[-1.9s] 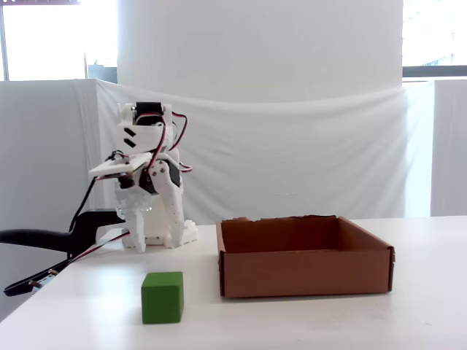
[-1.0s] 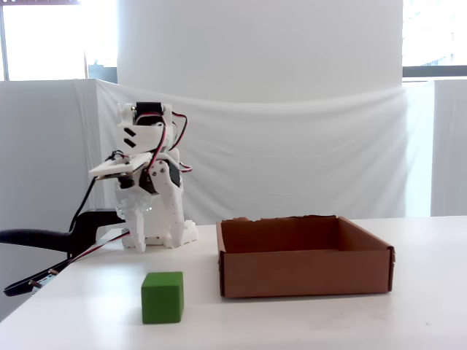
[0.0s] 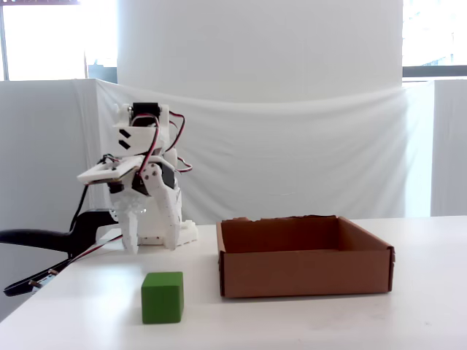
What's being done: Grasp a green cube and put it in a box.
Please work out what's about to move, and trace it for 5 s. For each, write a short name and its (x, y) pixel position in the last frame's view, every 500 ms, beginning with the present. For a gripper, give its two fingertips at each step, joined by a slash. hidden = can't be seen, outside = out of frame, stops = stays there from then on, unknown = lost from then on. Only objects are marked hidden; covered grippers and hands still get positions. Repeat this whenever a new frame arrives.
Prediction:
green cube: (163, 297) (163, 297) (163, 297) (163, 297) (163, 297) (163, 297) (161, 282) (190, 257) (242, 233) (264, 241) (265, 252)
white robot gripper: (134, 252)/(171, 249) (126, 227)/(173, 223) (120, 236)/(180, 230) (125, 277)/(193, 271) (135, 296)/(196, 292) (141, 308)/(191, 307) (141, 294)/(185, 295) (171, 269)/(213, 268) (225, 245)/(262, 241) (249, 252)/(283, 247) (240, 234)/(280, 226)

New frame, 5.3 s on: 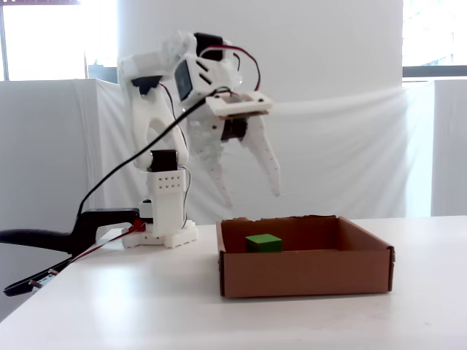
white robot gripper: (229, 206)/(277, 195) (140, 225)/(181, 221) (125, 255)/(158, 255) (126, 252)/(158, 252) (130, 252)/(163, 251) (131, 252)/(166, 250) (131, 252)/(169, 249) stops

